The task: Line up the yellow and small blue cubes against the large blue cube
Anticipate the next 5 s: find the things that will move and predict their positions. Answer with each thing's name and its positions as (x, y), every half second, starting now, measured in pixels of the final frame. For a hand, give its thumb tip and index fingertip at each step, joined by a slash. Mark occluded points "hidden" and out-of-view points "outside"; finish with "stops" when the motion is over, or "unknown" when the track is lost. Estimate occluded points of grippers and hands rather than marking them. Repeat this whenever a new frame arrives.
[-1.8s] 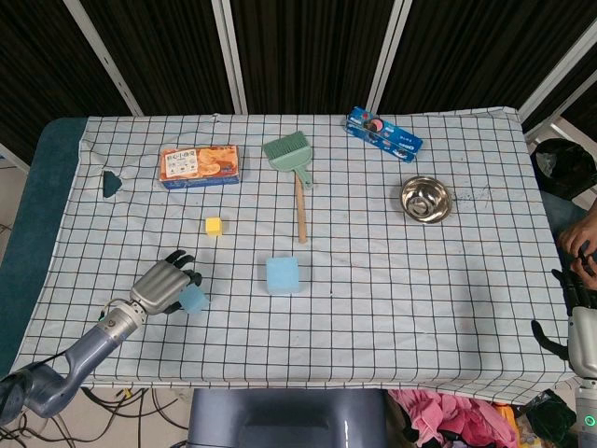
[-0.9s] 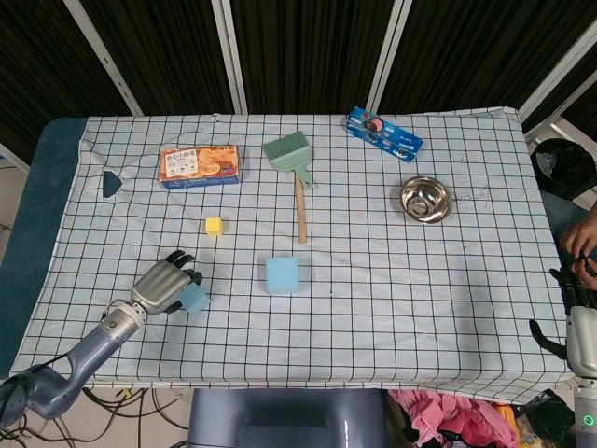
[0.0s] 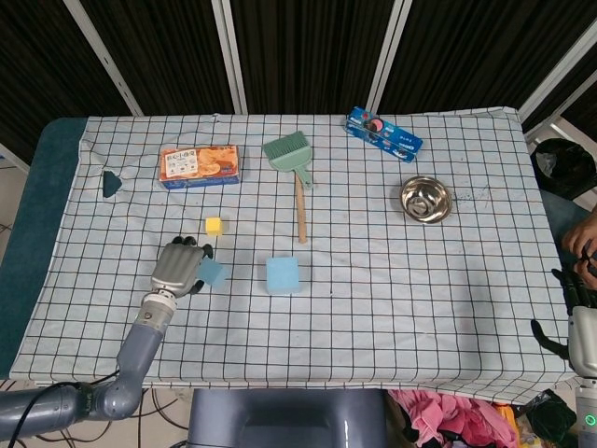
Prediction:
small blue cube: (212, 273) (228, 273) (234, 273) (243, 276) (247, 275) (249, 274) (252, 275) stops
left robot hand: (201, 283)/(210, 258) (219, 284)/(224, 258) (228, 286)/(230, 259) (236, 288)/(238, 262) (241, 288)/(241, 262) (244, 287)/(243, 261) (248, 290)/(245, 261) (249, 295)/(245, 259) (238, 294)/(236, 253) (211, 282)/(208, 239) (191, 243)/(190, 195)

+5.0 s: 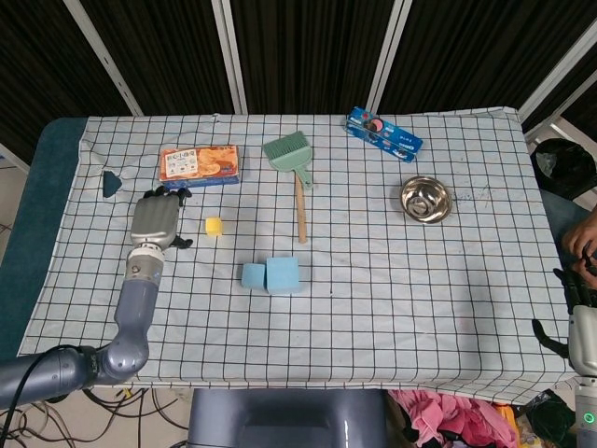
yellow cube: (214, 227) (214, 227) (214, 227) (214, 227) (214, 227) (214, 227) (213, 225) (203, 237) (204, 259) (223, 273) (234, 274)
left robot hand: (191, 243)/(190, 195) (172, 220)/(171, 174) (195, 235)/(199, 196) (203, 236)/(207, 205) (207, 237)/(212, 212) (208, 237)/(212, 216) (207, 236)/(211, 214) (195, 247)/(200, 225) (196, 270)/(202, 248) (215, 283)/(222, 262) (227, 283)/(234, 262)
right robot hand: (534, 319)/(555, 270) (538, 320)/(559, 271) (538, 319)/(559, 271) (538, 320)/(559, 271) (539, 320)/(560, 270) (540, 320)/(562, 270) (541, 320)/(562, 270) (539, 320)/(561, 270) (539, 320)/(565, 271) (542, 320)/(571, 270) (544, 319)/(571, 265)

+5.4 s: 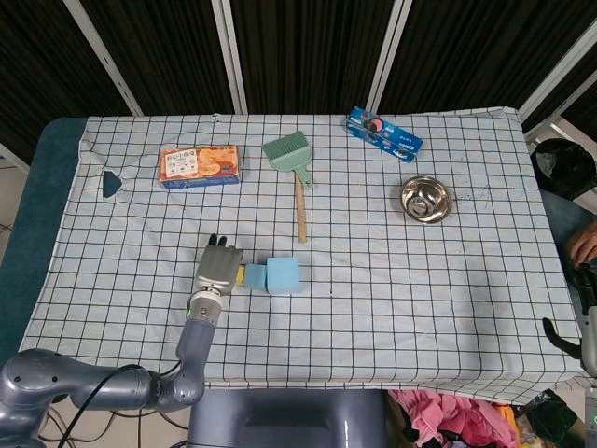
small blue cube: (256, 277) (259, 278) (261, 278) (262, 278) (262, 278) (262, 278) (262, 278) (262, 278) (264, 278) stops
yellow cube: (237, 274) (240, 278) (242, 278) (243, 279) (243, 279) (243, 279) (243, 279) (243, 279) (245, 279) stops
left robot hand: (230, 284)/(239, 263) (233, 287)/(241, 266) (236, 289)/(244, 266) (235, 291)/(243, 259) (217, 290)/(227, 251) (200, 293)/(212, 255) (213, 298)/(225, 265) (223, 300)/(234, 271) (226, 301)/(237, 273) (222, 299)/(232, 268) (187, 290)/(196, 243)

